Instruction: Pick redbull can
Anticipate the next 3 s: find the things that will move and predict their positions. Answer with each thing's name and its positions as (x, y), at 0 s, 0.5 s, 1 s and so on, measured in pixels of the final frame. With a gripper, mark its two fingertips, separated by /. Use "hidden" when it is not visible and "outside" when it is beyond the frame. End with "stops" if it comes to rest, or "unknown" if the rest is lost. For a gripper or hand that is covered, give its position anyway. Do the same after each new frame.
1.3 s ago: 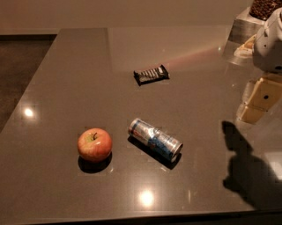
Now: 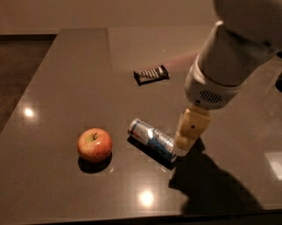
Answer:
blue and silver Red Bull can: (155, 139) (156, 139) (155, 141) (157, 139) (157, 130) (156, 114) (157, 95)
robot gripper: (178, 153)/(193, 102) (149, 159)/(170, 114) (133, 162)/(157, 121) (139, 148)/(152, 125) (141, 135)/(149, 119) (138, 119)/(146, 102) (138, 100)/(145, 84)

